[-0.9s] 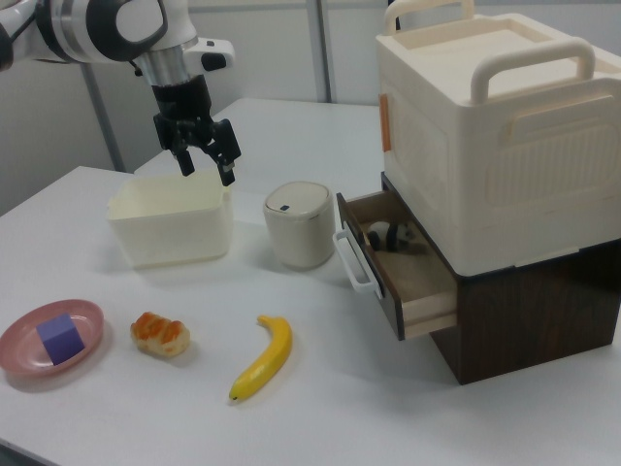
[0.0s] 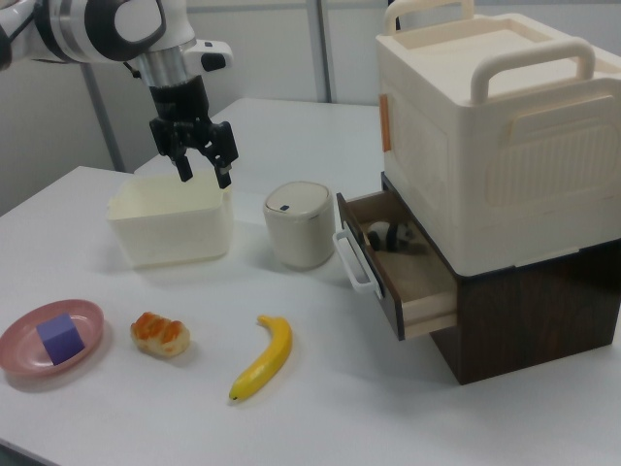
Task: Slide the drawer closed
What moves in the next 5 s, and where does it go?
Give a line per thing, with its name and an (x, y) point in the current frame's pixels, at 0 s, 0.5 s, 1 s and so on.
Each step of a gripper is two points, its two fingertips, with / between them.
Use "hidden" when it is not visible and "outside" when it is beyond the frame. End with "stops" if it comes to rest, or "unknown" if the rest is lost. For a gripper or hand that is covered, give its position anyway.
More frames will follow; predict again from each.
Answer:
dark wooden drawer with white handle: (394, 260) (394, 260) (394, 260) (394, 260) (394, 260) (411, 256) (429, 252) (438, 250) stops
gripper: (231, 187)/(195, 181) (209, 193)/(206, 192) (214, 198)/(214, 198) (263, 238)/(262, 237) (319, 269)/(319, 269) (354, 272)/(354, 272) (395, 273)/(395, 273) (408, 277)/(408, 276) (408, 272)/(407, 271) (391, 248)/(388, 246) (302, 218)/(298, 217)

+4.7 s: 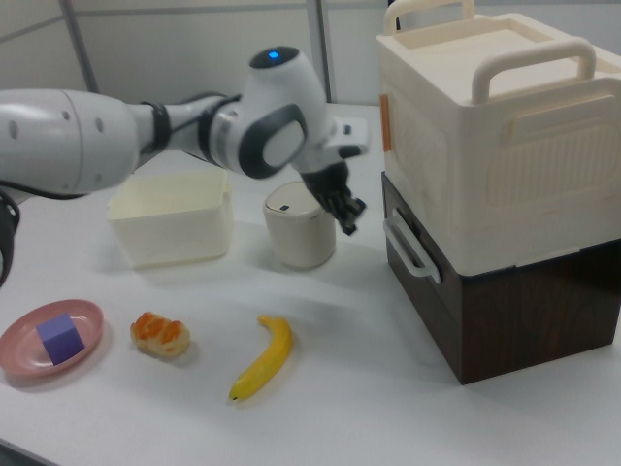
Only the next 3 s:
gripper: (360, 235)/(357, 233) (263, 205)/(259, 204) (225, 192)/(211, 188) (229, 183)/(192, 173) (229, 187)/(192, 177) (237, 188)/(198, 178) (228, 182)/(188, 176)

